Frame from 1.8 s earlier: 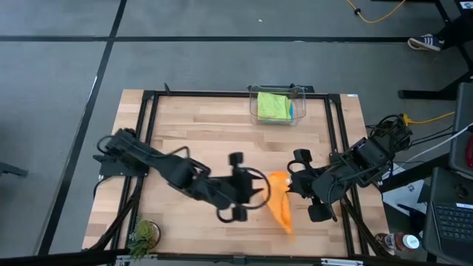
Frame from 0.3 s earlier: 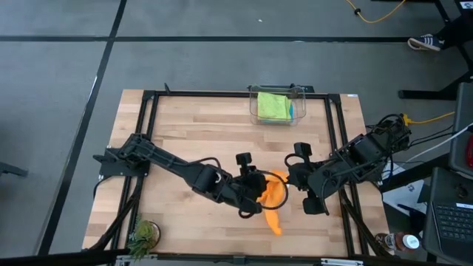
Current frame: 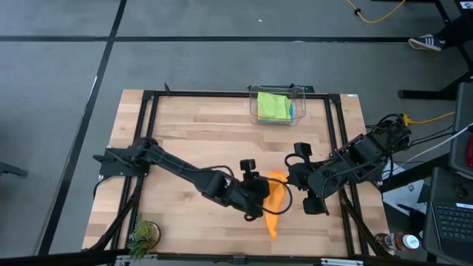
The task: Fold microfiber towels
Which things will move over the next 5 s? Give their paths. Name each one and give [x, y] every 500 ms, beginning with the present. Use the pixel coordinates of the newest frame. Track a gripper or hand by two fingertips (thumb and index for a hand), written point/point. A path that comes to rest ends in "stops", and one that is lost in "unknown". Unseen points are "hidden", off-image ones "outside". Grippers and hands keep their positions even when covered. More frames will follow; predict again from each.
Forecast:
orange microfiber towel: [273, 200] [271, 199] [271, 199] [271, 199] [263, 192] [247, 201] [246, 207] [246, 213] [244, 206] [242, 199] [239, 191]
robot's left gripper: [267, 179]/[268, 186] [254, 186]/[255, 193] [250, 189]/[251, 196] [250, 192]/[250, 192] [221, 173]/[221, 173] [210, 182]/[210, 182] [210, 200]/[210, 200] [208, 186]/[208, 186] [218, 140]/[218, 140] [216, 155]/[216, 155] [209, 209]/[209, 209]
robot's right gripper: [285, 183]/[285, 182] [285, 184]/[285, 184] [285, 184]/[285, 184] [286, 184]/[286, 184] [285, 185]/[285, 185] [276, 191]/[276, 190] [289, 202]/[289, 202] [285, 185]/[285, 184] [273, 136]/[273, 136] [274, 148]/[274, 148] [278, 213]/[278, 212]

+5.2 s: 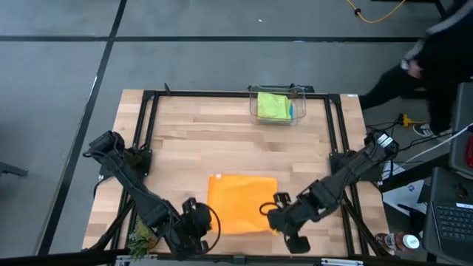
passerby's hand: [410, 72]/[418, 76] [347, 44]/[353, 50] [279, 18]/[282, 22] [239, 12]/[248, 15] outside outside outside outside outside outside outside
robot's left gripper: [213, 226]/[213, 226] [212, 222]/[212, 222] [212, 196]/[212, 196] [209, 184]/[209, 184] [211, 177]/[212, 179] [208, 180]/[210, 187] [204, 198]/[205, 206] stops
robot's right gripper: [278, 230]/[278, 230] [279, 227]/[279, 227] [269, 202]/[269, 202] [270, 187]/[270, 187] [271, 180]/[272, 178] [277, 182]/[278, 175] [270, 190]/[273, 184] [252, 203]/[254, 197] [251, 204]/[252, 198] [240, 193]/[244, 188] [240, 190]/[244, 185]

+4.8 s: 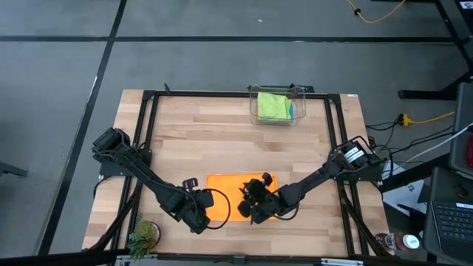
orange microfiber towel: [242, 197] [236, 192] [230, 187] [230, 182] [229, 177] [225, 180] [224, 184] stops
robot's right gripper: [240, 189]/[243, 184] [239, 189]/[243, 184] [226, 180]/[226, 174] [220, 167]/[223, 161] [226, 173]/[230, 169] [220, 181]/[220, 175] [221, 189]/[219, 183] [219, 183]/[220, 177] [216, 183]/[218, 178] [216, 192]/[215, 186] [231, 192]/[231, 186]

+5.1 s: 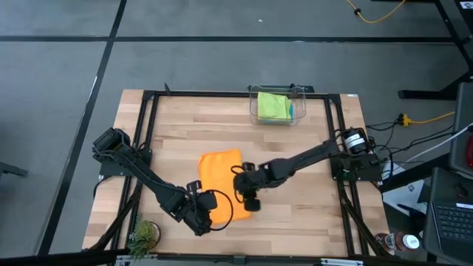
orange microfiber towel: [225, 187] [225, 187] [225, 187] [225, 187] [225, 187] [225, 187] [225, 190] [226, 193] [226, 215] [221, 204] [221, 202]
robot's left gripper: [209, 204]/[210, 211] [212, 207]/[213, 214] [209, 211]/[210, 218] [211, 213]/[211, 225] [212, 218]/[211, 229] [212, 215]/[210, 225] [209, 218]/[209, 219] [214, 226]/[214, 226] [220, 246]/[220, 246] [208, 221]/[208, 221] [204, 206]/[204, 206]
robot's right gripper: [238, 194]/[238, 188] [249, 214]/[247, 207] [251, 220]/[250, 213] [252, 222]/[249, 211] [251, 223]/[247, 212] [249, 219]/[246, 208] [249, 217]/[249, 214] [252, 218]/[252, 218] [256, 236]/[256, 236] [242, 207]/[242, 207] [236, 187]/[236, 187]

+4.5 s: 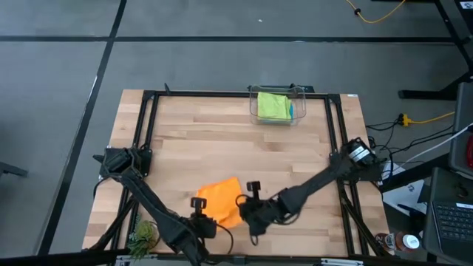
orange microfiber towel: [221, 204] [221, 202] [220, 199] [220, 197] [220, 197] [219, 198] [217, 198] [217, 197] [222, 185] [223, 183] [223, 175]
robot's left gripper: [208, 221]/[208, 221] [204, 206]/[204, 206] [204, 203]/[204, 203] [203, 201]/[203, 202] [201, 193]/[202, 200] [195, 190]/[196, 198] stops
robot's right gripper: [242, 207]/[242, 207] [236, 187]/[236, 187] [233, 182]/[233, 181] [231, 182]/[231, 177] [231, 184]/[231, 174] [230, 184]/[231, 174] [222, 197]/[225, 188] [216, 195]/[220, 186] [219, 179]/[222, 170] [226, 199]/[221, 191] [223, 189]/[221, 180]

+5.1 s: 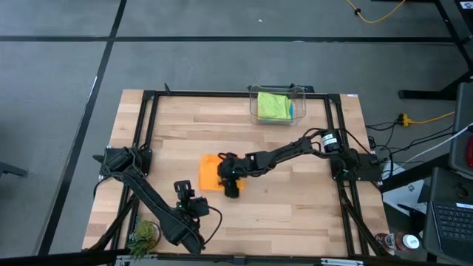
orange microfiber towel: [222, 173] [227, 178] [231, 184] [234, 188] [234, 188] [234, 188] [235, 188] [237, 188] [239, 185] [244, 169] [258, 125]
robot's left gripper: [194, 190]/[195, 198] [194, 191]/[196, 198] [195, 192]/[198, 200] [195, 179]/[199, 186] [193, 167]/[197, 174] [214, 182]/[216, 189] [220, 188]/[221, 196] [221, 190]/[221, 197] [223, 186]/[224, 193] [225, 183]/[226, 190] [221, 167]/[223, 175]
robot's right gripper: [223, 185]/[222, 177] [226, 195]/[229, 187] [233, 182]/[235, 173] [248, 168]/[250, 159] [270, 166]/[272, 157] [241, 168]/[241, 160] [242, 170]/[244, 164] [239, 180]/[241, 175] [240, 189]/[242, 183] [243, 180]/[243, 180] [258, 121]/[258, 121]

